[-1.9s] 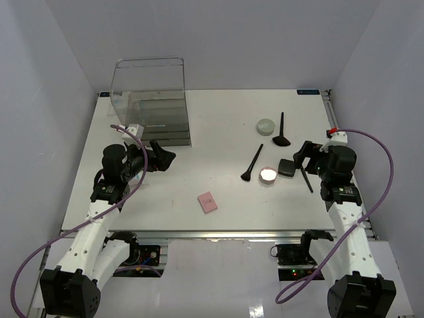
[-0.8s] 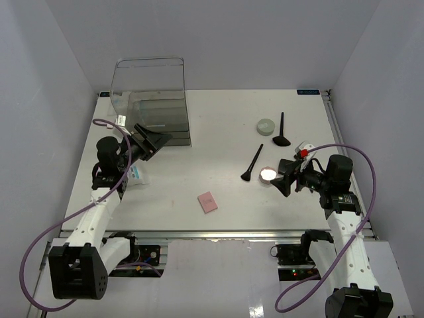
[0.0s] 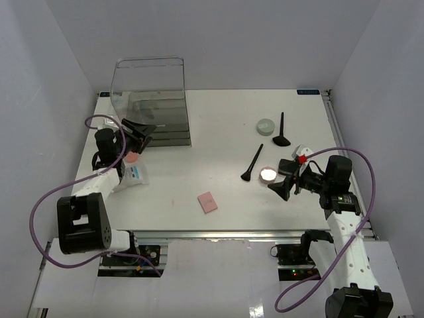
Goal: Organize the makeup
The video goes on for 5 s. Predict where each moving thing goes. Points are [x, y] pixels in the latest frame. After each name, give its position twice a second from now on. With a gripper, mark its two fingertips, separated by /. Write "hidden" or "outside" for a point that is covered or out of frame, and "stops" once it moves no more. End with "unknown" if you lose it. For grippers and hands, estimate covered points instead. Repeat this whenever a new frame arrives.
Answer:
pink rectangular makeup palette: [207, 202] [207, 202] [207, 202] [207, 202] [207, 202] [207, 202] [207, 202] [207, 202] [209, 199] hidden [166, 127]
clear acrylic organizer lid: [151, 95] [151, 95] [151, 95] [151, 93] [150, 88] [149, 85] [149, 85] [149, 85] [149, 84] [148, 80] [147, 76]
robot's left gripper: [151, 137]/[156, 126] [151, 131]/[153, 122] [152, 126]/[152, 124] [149, 125]/[149, 125] [147, 117]/[147, 117] [146, 113]/[146, 112] [146, 112]/[146, 112] [145, 112]/[145, 111] [145, 111]/[145, 110] [144, 106]/[143, 105] [142, 99]/[142, 99]
robot's right gripper: [268, 184]/[279, 167] [267, 186]/[278, 168] [267, 186]/[278, 168] [264, 187]/[272, 170] [223, 192]/[230, 176] [198, 208]/[211, 194] [201, 212]/[215, 197] [201, 211]/[215, 196] [206, 203]/[213, 193] [191, 168]/[192, 155] [170, 135]/[169, 123]

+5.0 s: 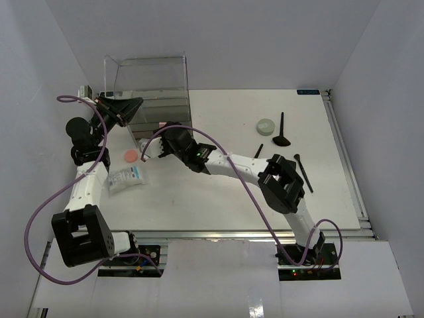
pink rectangular makeup palette: [166, 127] [162, 104] [169, 104] stops
rose-gold round compact: hidden hidden hidden hidden [268, 176] [268, 176] [268, 176] [266, 175] hidden hidden [160, 109]
robot's right gripper: [170, 135]/[168, 123] [163, 108]/[162, 97] [171, 117]/[170, 98] [178, 176]/[167, 155] [245, 175]/[252, 157] [258, 180]/[273, 166] [260, 181]/[275, 168] [261, 181]/[272, 171] [241, 171]/[247, 156] [180, 155]/[177, 138] [164, 123]/[162, 108]

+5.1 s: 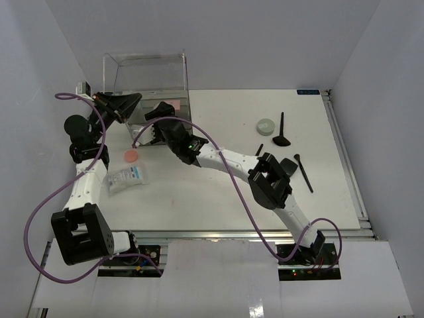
robot's right gripper: [164, 118]/[162, 103] [172, 107]/[171, 92] [167, 122]/[164, 103] [172, 151]/[166, 129] [227, 160]/[230, 140] [252, 125]/[270, 118] [257, 125]/[276, 118] [259, 128]/[277, 122] [259, 129]/[277, 124] [257, 130]/[271, 125] [218, 160]/[223, 141]

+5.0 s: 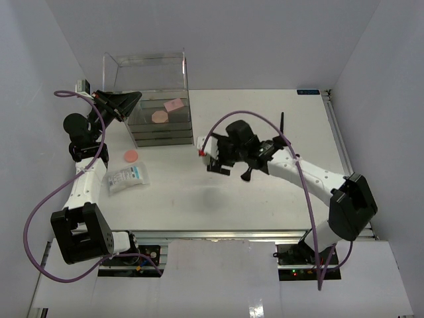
pale green round jar: hidden hidden [152, 110] hidden [179, 108] stops
robot's left gripper: [140, 93]/[140, 92] [140, 92]/[140, 91] [140, 91]/[140, 91] [140, 91]/[140, 91] [140, 91]/[139, 91] [140, 91]/[140, 91] [140, 93]/[140, 93] [142, 98]/[142, 98] [144, 110]/[143, 103] [132, 132]/[143, 124] [126, 155]/[141, 144]
robot's right gripper: [214, 166]/[216, 146] [174, 153]/[170, 135] [158, 115]/[156, 99] [172, 109]/[171, 92] [164, 123]/[162, 104] [179, 151]/[175, 134] [182, 129]/[181, 111] [176, 116]/[176, 98] [177, 113]/[178, 94] stops

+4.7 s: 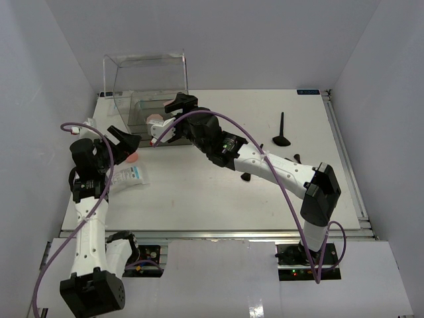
peach round makeup puff: [131, 156] hidden hidden [131, 156] [132, 157] [135, 154] [137, 150] [140, 135] [144, 119] [146, 113] [149, 111]
robot's left gripper: [125, 146]/[139, 136] [121, 153]/[138, 144] [121, 163]/[137, 155] [121, 161]/[137, 154] [122, 157]/[137, 152] [123, 157]/[135, 152] [125, 149]/[136, 142] [137, 132]/[144, 125] [140, 119]/[143, 110] [141, 112]/[143, 102] [145, 111]/[148, 101]

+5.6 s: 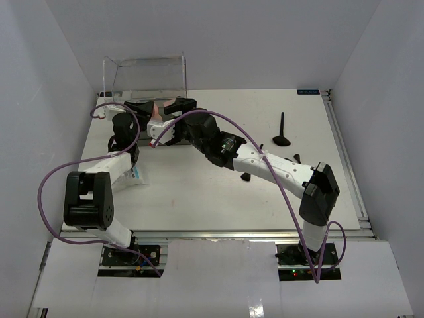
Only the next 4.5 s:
peach round makeup puff: [154, 111] [162, 116] [168, 121] stops
clear acrylic organizer lid: [145, 77] [145, 77] [145, 77] [146, 80] [148, 85] [150, 91] [152, 95] stops
robot's left gripper: [148, 112]/[152, 102] [147, 111]/[153, 99] [150, 115]/[155, 104] [147, 126]/[153, 116] [144, 122]/[150, 112] [145, 133]/[152, 123] [150, 154]/[160, 142] [159, 156]/[170, 149] [159, 155]/[168, 147] [157, 157]/[165, 150]
robot's right gripper: [177, 118]/[178, 98] [177, 118]/[178, 98] [177, 118]/[178, 98] [178, 124]/[179, 104] [185, 133]/[185, 113] [204, 157]/[205, 136] [236, 156]/[242, 137] [248, 159]/[255, 145] [268, 162]/[283, 152] [280, 175]/[293, 161]

